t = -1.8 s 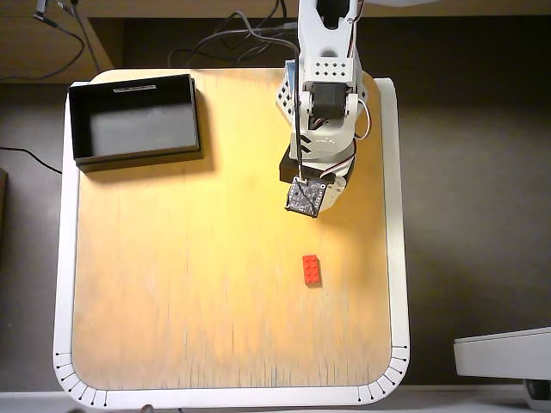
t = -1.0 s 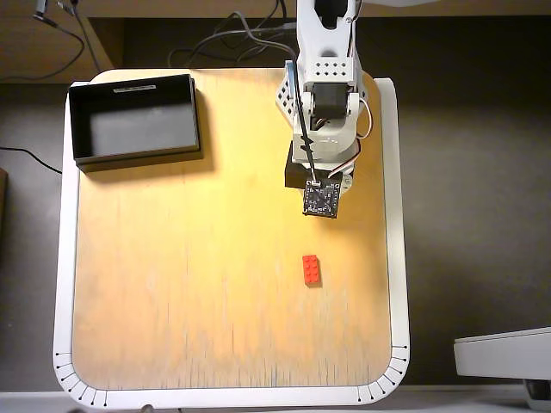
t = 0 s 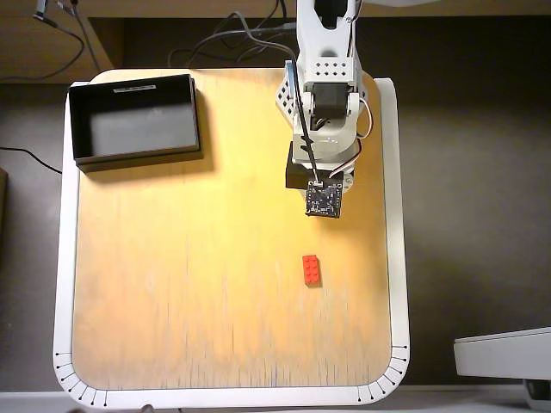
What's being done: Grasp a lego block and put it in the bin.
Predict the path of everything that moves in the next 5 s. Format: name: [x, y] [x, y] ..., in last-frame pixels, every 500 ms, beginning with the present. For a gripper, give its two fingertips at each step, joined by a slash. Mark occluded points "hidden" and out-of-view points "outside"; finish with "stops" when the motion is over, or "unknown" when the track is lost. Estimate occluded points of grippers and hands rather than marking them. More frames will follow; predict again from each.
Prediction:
gripper: [361, 288]/[361, 288] [362, 288]/[361, 288] [363, 290]/[363, 290] [366, 321]/[366, 321] [363, 351]/[362, 350] [353, 379]/[347, 371] [340, 389]/[334, 376] [338, 395]/[333, 381] [338, 397]/[334, 382] [336, 394]/[334, 389] [331, 395]/[328, 390]

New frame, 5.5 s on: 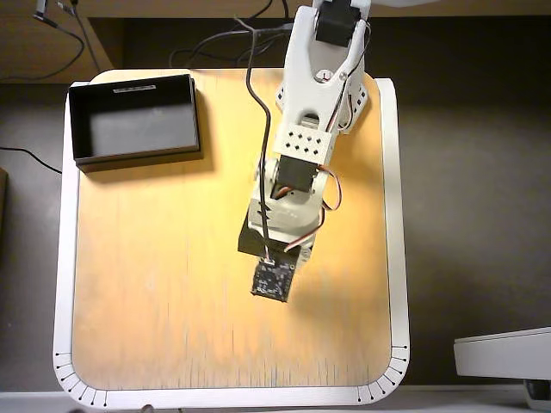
red lego brick: hidden [189, 203] [175, 165] [164, 116] [149, 101] [134, 108] [127, 116] [138, 136] [140, 141] stops
gripper: [277, 387]/[275, 383] [169, 320]/[170, 318] [66, 209]/[71, 210] [37, 117]/[42, 121] [12, 101]/[19, 105] [4, 126]/[11, 129] [4, 135]/[12, 138] [4, 138]/[30, 147] [4, 138]/[20, 143] [10, 136]/[10, 136] [124, 252]/[125, 252]

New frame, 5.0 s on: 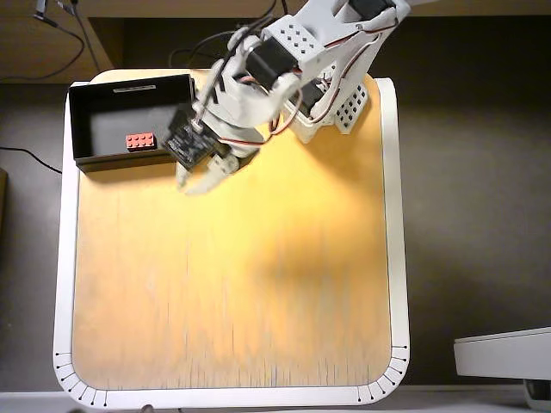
gripper: [124, 252]/[125, 252] [314, 323]/[314, 323] [405, 287]/[404, 287] [392, 280]/[391, 280] [370, 286]/[370, 286] [364, 289]/[363, 289] [363, 288]/[363, 288] [368, 287]/[368, 287] stops

